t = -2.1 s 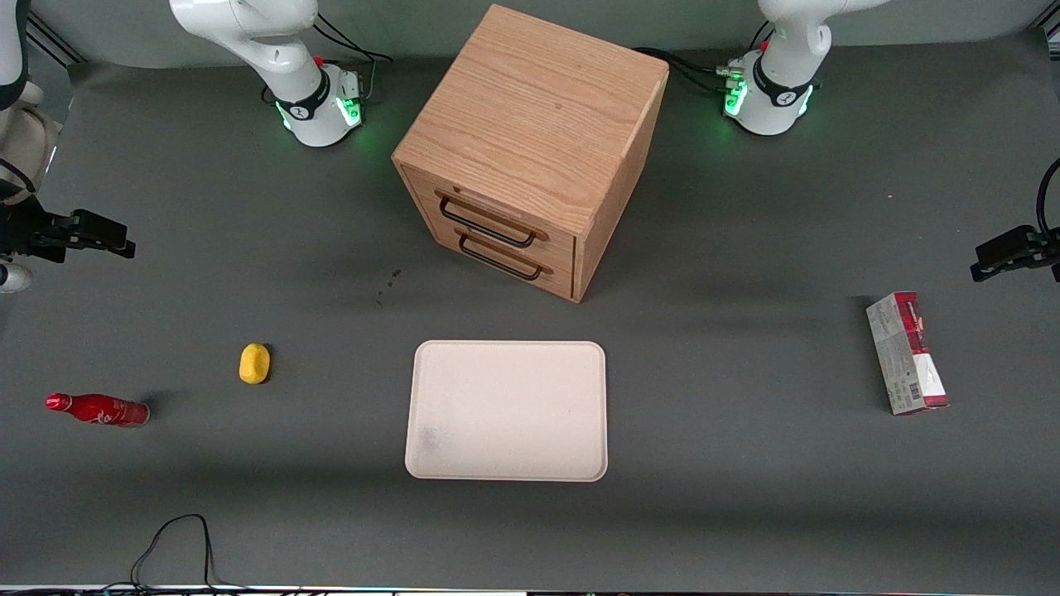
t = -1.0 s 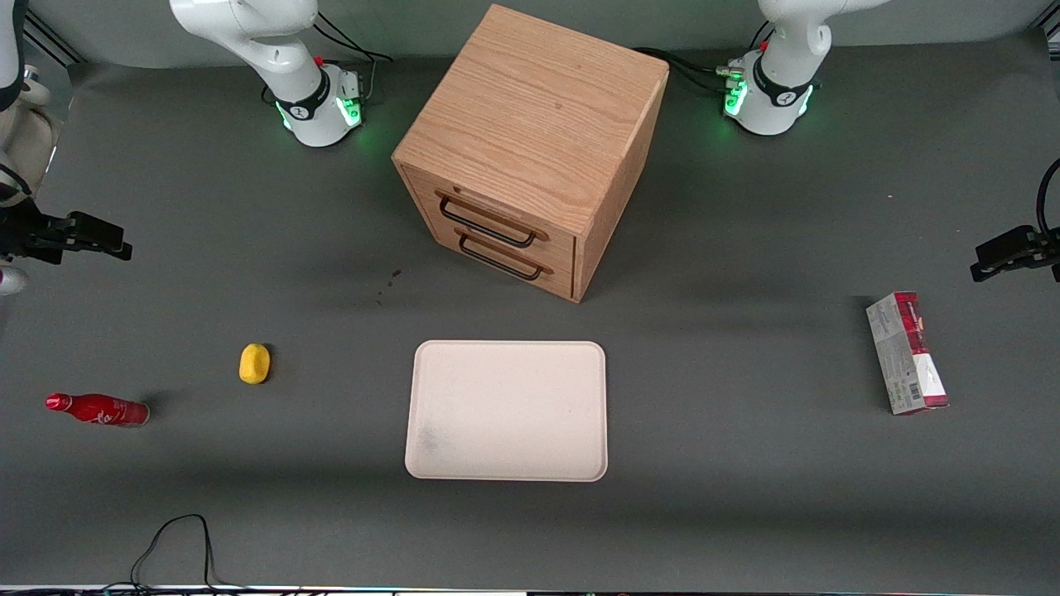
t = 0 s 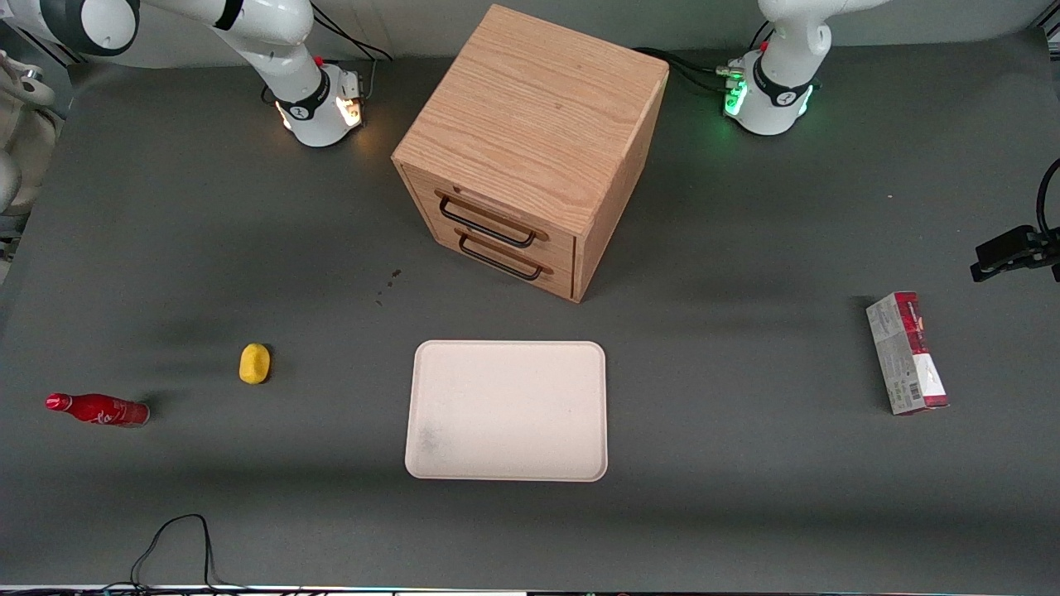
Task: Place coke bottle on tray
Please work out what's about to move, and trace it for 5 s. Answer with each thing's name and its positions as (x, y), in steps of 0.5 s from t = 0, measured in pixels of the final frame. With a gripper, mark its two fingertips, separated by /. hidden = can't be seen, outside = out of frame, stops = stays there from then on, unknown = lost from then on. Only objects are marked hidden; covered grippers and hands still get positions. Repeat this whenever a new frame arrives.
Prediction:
red coke bottle: (103, 409) (103, 409) (103, 409) (103, 409) (103, 409) (103, 409) (82, 397) (57, 382) (19, 338) (30, 315) (225, 322)
gripper: outside outside/(4, 368) outside/(50, 381) (27, 394)/(76, 392) (39, 401)/(87, 399) (51, 405)/(87, 401) (63, 405)/(79, 403) (30, 392)/(48, 390) outside outside (192, 307)/(217, 299)

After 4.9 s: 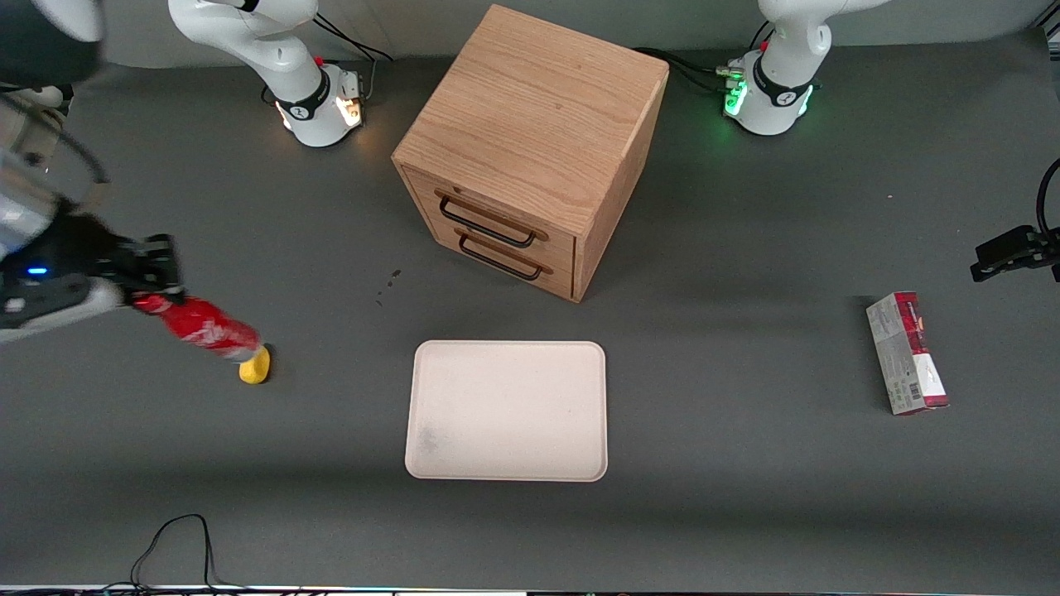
red coke bottle: (202, 324) (383, 308) (395, 359) (417, 405) (425, 426) stops
gripper: (165, 307)/(190, 300) (364, 285)/(387, 281) (365, 341)/(387, 338) (391, 393)/(410, 392) (402, 416)/(420, 415) (409, 424)/(426, 423) (366, 388)/(421, 385) (250, 305)/(315, 306) (145, 282)/(207, 288) (88, 268)/(146, 271) (77, 269)/(137, 270)

